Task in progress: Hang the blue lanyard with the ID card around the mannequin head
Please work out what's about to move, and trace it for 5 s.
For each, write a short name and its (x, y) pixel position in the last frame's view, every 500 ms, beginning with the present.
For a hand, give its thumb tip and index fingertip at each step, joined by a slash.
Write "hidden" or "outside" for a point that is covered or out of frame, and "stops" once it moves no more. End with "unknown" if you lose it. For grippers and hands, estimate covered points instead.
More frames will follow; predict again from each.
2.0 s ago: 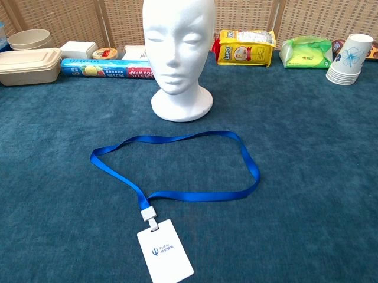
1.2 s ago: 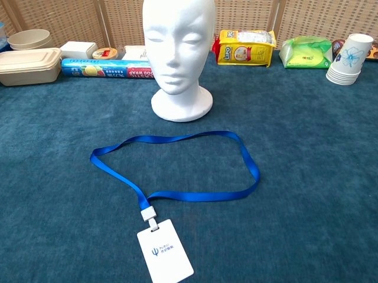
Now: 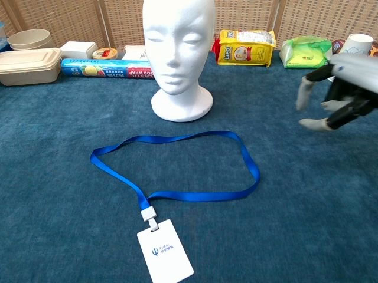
right robot hand: (301, 122)/(300, 108) (263, 134)/(263, 121) (245, 139)/(248, 127) (231, 140)/(235, 129) (230, 143)/(233, 131) (239, 140)/(243, 130) (240, 141)/(245, 132) (241, 140)/(246, 133) (238, 137)/(243, 131) (234, 135)/(239, 130) (236, 139)/(240, 134)

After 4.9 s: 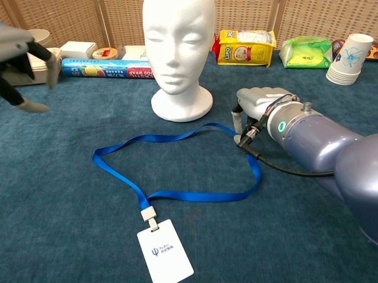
left robot hand: (47, 109)/(51, 87) (94, 131)/(98, 115) (107, 140)/(110, 125) (109, 149)/(111, 135) (115, 148)/(116, 135) (127, 146)/(127, 133) (130, 144)/(130, 132) (132, 146)/(131, 134) (130, 140)/(130, 135) (127, 139)/(128, 135) (127, 135)/(128, 132)
right robot hand: (235, 138)/(239, 133) (239, 141)/(243, 137) (243, 143)/(246, 139) (244, 146)/(247, 142) (245, 147)/(248, 143) (248, 148)/(250, 144) (250, 148)/(252, 144) (252, 148)/(254, 144) (254, 147)/(257, 143) (256, 147)/(258, 143) (252, 146)/(255, 142)

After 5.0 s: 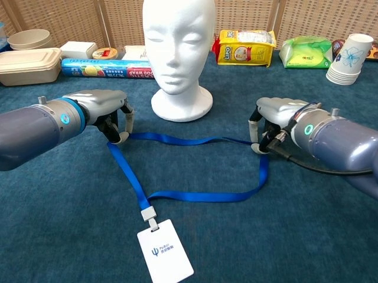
blue lanyard with ID card: (180, 206) (178, 202) (156, 129) (148, 71) (152, 47) (159, 36) (157, 41) (157, 42) (156, 44) (156, 46) (157, 52)
left robot hand: (127, 135)/(128, 132) (116, 123)/(118, 119) (87, 46)/(91, 41) outside outside outside outside outside outside outside outside
right robot hand: (252, 146)/(255, 142) (241, 139)/(243, 135) (237, 73)/(239, 68) (240, 8)/(242, 1) outside outside outside outside outside outside outside

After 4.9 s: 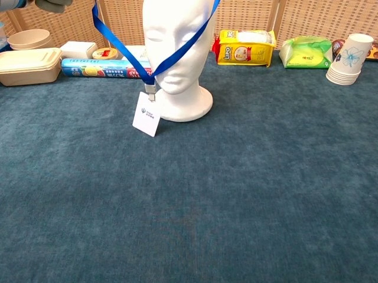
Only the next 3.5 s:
blue lanyard with ID card: (155, 47) (163, 69) (169, 91) (170, 103) stops
left robot hand: outside outside (89, 0)/(93, 5) outside outside (25, 34)/(15, 0) outside outside

